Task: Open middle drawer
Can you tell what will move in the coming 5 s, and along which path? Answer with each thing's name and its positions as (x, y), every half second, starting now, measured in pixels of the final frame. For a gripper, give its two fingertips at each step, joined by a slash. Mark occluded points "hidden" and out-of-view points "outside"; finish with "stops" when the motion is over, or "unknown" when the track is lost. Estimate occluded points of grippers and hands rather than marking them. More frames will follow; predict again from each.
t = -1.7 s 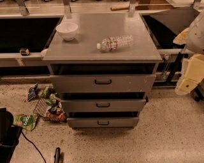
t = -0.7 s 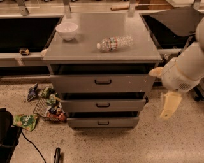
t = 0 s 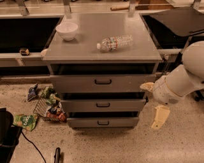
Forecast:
robot gripper: (140, 87)/(154, 128) (140, 96)/(153, 135) (137, 102)/(150, 138) (134, 106)/(145, 139) (132, 107)/(143, 138) (130, 105)/(142, 135) (129, 101)/(141, 128) (129, 96)/(138, 123) (128, 94)/(135, 120) (127, 93)/(131, 119) (125, 95)/(128, 117)

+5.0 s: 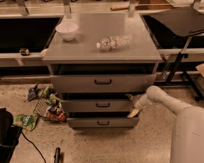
gray drawer with black handle: (103, 103) (103, 104) (103, 106) (103, 106) (103, 106) (103, 106) (103, 106) (103, 106) (103, 106) (103, 108) (103, 110)
robot gripper: (125, 95)/(128, 117) (125, 98)/(127, 114) (125, 102)/(127, 112) (126, 102)/(127, 111) (125, 102)/(127, 111) (125, 102)/(128, 113) (123, 99)/(129, 120) (122, 99)/(130, 125) (123, 103)/(128, 126) (122, 108)/(125, 123) (122, 112)/(123, 122)

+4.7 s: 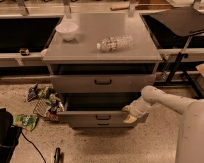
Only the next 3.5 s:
gray drawer with black handle: (103, 109) (103, 111) (103, 113) (103, 114) stops
robot gripper: (122, 110)/(124, 121) (122, 114)/(123, 123) (122, 117)/(123, 124) (121, 120)/(122, 125) (120, 121)/(122, 126) (120, 121)/(122, 126) (120, 119)/(123, 129) (119, 118)/(123, 131)

